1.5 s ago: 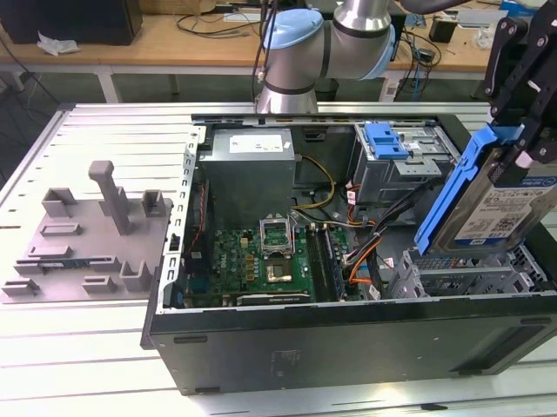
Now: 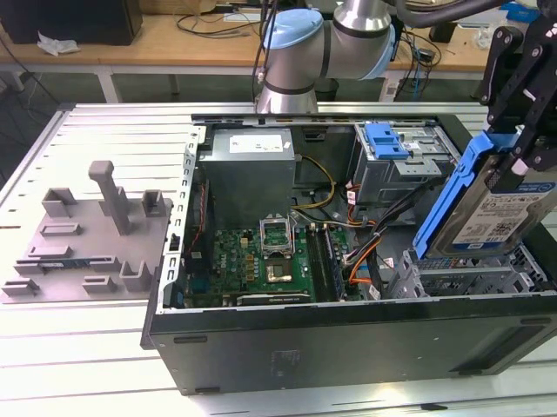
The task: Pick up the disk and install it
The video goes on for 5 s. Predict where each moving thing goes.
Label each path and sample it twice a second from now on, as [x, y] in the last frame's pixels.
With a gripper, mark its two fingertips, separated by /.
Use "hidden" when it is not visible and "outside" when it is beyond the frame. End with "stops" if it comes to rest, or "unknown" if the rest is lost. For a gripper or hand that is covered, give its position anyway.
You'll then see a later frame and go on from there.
hard disk in blue caddy: [495, 197] [494, 200] [492, 203] [490, 206] [489, 209] [488, 211] [486, 213] [485, 215] [484, 218] [482, 221] [481, 223]
gripper: [480, 165]/[494, 186] [480, 167]/[495, 189] [478, 170]/[493, 192] [477, 172]/[491, 194] [476, 176]/[489, 198] [475, 178]/[489, 200] [474, 180]/[487, 202] [473, 182]/[486, 204] [471, 185]/[484, 207] [470, 188]/[483, 210] [468, 191]/[481, 212]

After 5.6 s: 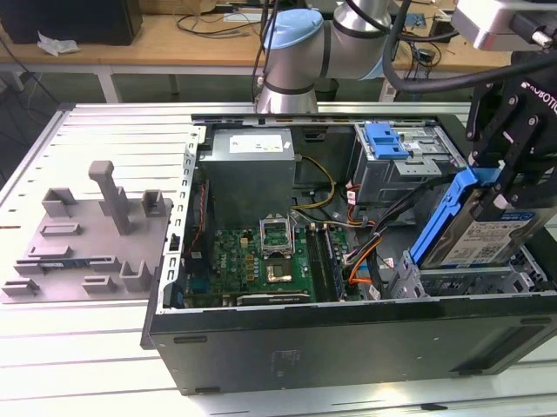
hard disk in blue caddy: [479, 227] [477, 230] [475, 232] [473, 235] [472, 238] [464, 251] [456, 263] [448, 276] [442, 286] stops
gripper: [467, 194]/[480, 215] [466, 196]/[478, 218] [464, 199]/[476, 221] [463, 202]/[475, 224] [461, 205]/[473, 227] [460, 208]/[471, 229] [459, 210]/[470, 232] [456, 205]/[474, 237] stops

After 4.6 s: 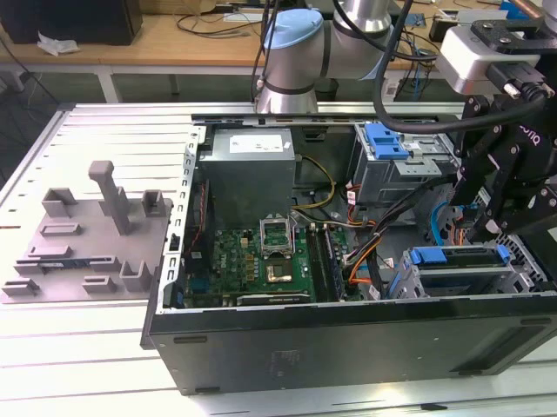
gripper: [456, 205]/[473, 237] [456, 205]/[473, 237] [452, 199]/[469, 229] [451, 198]/[470, 224] [448, 193]/[469, 215] [452, 188]/[474, 208] [470, 187]/[493, 206] [483, 185]/[507, 204] [490, 184]/[514, 202] [491, 185]/[513, 204] [485, 189]/[503, 207]

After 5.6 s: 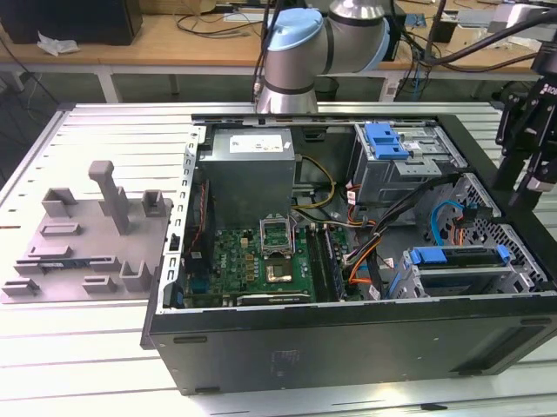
gripper: [498, 191]/[516, 208] [500, 194]/[519, 209] [489, 191]/[507, 205] [485, 194]/[501, 208] [483, 198]/[499, 212] [482, 207]/[492, 216] [477, 206]/[487, 215] [480, 207]/[489, 214] [478, 209]/[488, 216] [478, 210]/[487, 217] [475, 210]/[483, 217]

